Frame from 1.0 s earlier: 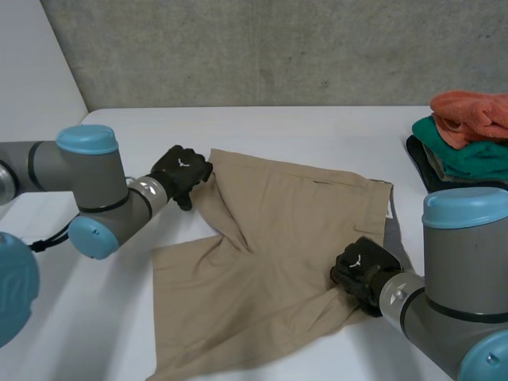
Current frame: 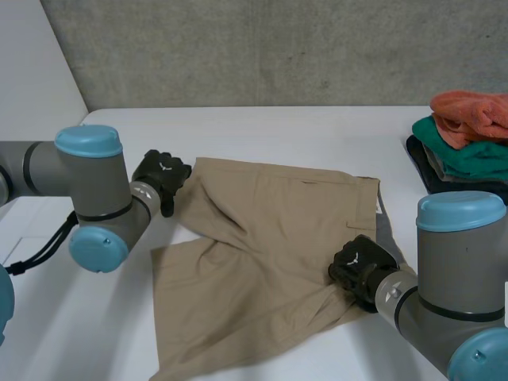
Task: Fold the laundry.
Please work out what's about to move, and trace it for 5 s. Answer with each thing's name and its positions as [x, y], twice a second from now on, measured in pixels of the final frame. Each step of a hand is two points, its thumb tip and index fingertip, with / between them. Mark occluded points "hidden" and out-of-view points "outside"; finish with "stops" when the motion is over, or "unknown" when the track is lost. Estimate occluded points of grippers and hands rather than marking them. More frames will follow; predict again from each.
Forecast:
khaki shorts: [268, 259] [267, 258] [266, 258] [264, 256] [267, 263] [280, 271] [295, 227] [298, 223] [299, 226] [312, 236] [286, 244]
left robot hand: [167, 214]/[186, 179] [167, 213]/[183, 183] [159, 218]/[176, 184] [159, 286]/[183, 232] [174, 375]/[204, 310] outside [215, 181]/[229, 147] [224, 168]/[242, 98] [214, 208]/[234, 129] [200, 189]/[217, 103] [206, 171]/[217, 83]
right robot hand: [352, 299]/[333, 277] [352, 299]/[334, 278] [353, 298]/[334, 277] [352, 288]/[334, 264] [364, 297]/[346, 270] [390, 312]/[368, 287] [382, 200]/[364, 167] [387, 209]/[368, 152] [391, 239]/[376, 212] [363, 211]/[338, 169] [301, 228]/[270, 152]

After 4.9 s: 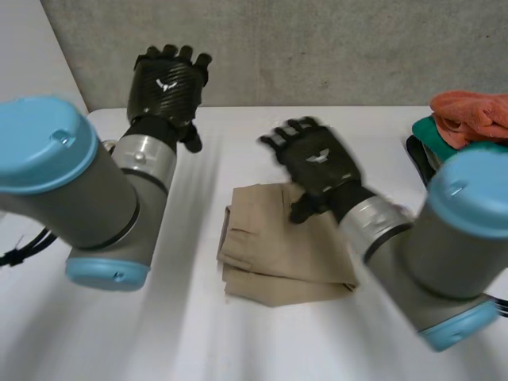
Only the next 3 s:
khaki shorts: [286, 244] [286, 244] [285, 244] [282, 237] [317, 161] [389, 112] [468, 109]
left robot hand: [195, 149]/[206, 56] [251, 260]/[265, 191] [281, 225]/[322, 147] [303, 201]/[363, 115] [308, 162]/[373, 56] [311, 137]/[379, 21] [310, 144]/[377, 30]
right robot hand: [295, 219]/[262, 139] [325, 265]/[302, 203] [323, 293]/[299, 223] [306, 282]/[283, 223] [341, 171]/[323, 123] outside outside

